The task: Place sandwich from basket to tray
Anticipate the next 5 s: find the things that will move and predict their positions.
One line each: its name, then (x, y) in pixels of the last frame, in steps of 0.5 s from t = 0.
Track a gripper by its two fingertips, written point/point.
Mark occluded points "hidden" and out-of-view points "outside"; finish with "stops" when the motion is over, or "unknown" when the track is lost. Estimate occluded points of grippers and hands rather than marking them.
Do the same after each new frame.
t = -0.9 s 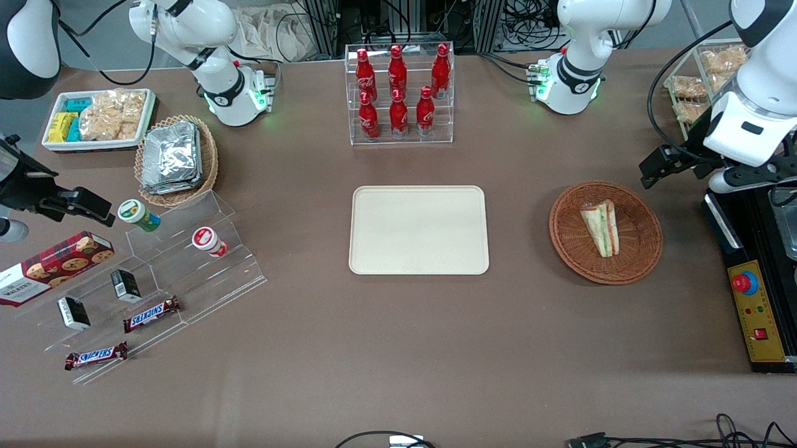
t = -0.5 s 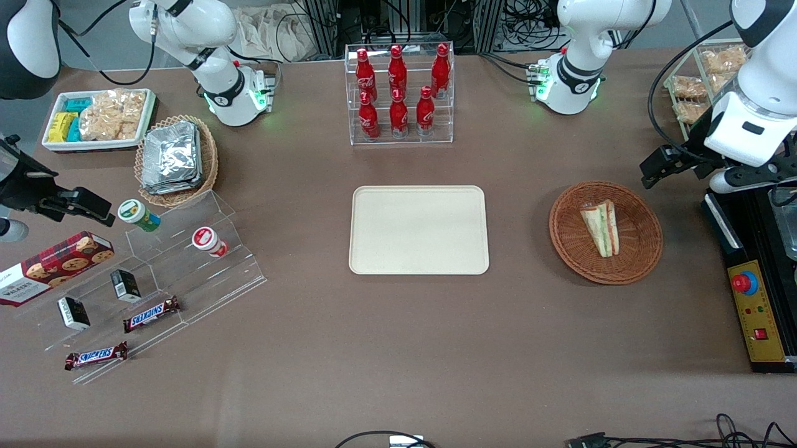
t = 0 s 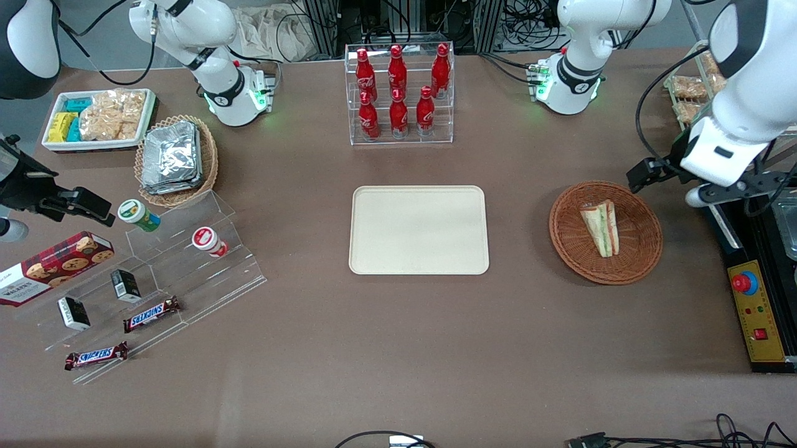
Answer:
wrapped triangular sandwich: (601, 228) (601, 228) (601, 228) (601, 228) (601, 228) (608, 227) (636, 219) (663, 199) (558, 204) (499, 214) (480, 231)
gripper: (634, 189)/(680, 179) (602, 209)/(639, 201) (596, 217)/(630, 211) (588, 221)/(619, 216) (588, 222)/(611, 218) (595, 222)/(605, 220) (634, 208)/(642, 206) (668, 185)/(679, 185) (526, 176)/(536, 175) (487, 195)/(496, 194) (465, 222)/(473, 222)

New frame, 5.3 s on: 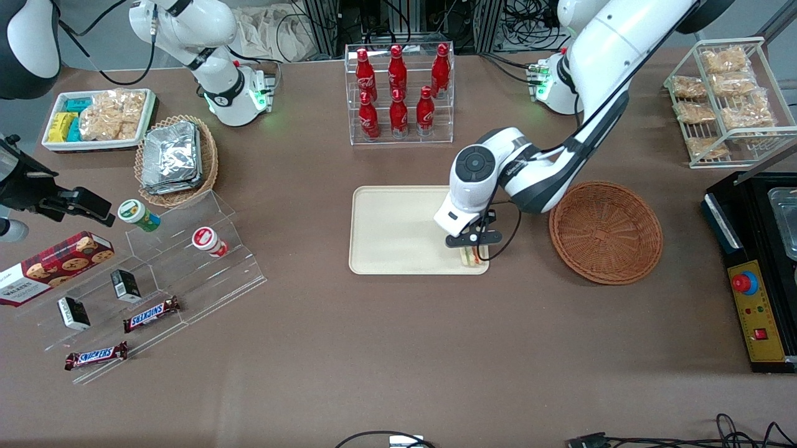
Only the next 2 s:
gripper: (462, 230)/(469, 229) (459, 232)/(469, 232) (449, 234)/(481, 231) (463, 231)/(500, 226) (562, 231)/(609, 226)

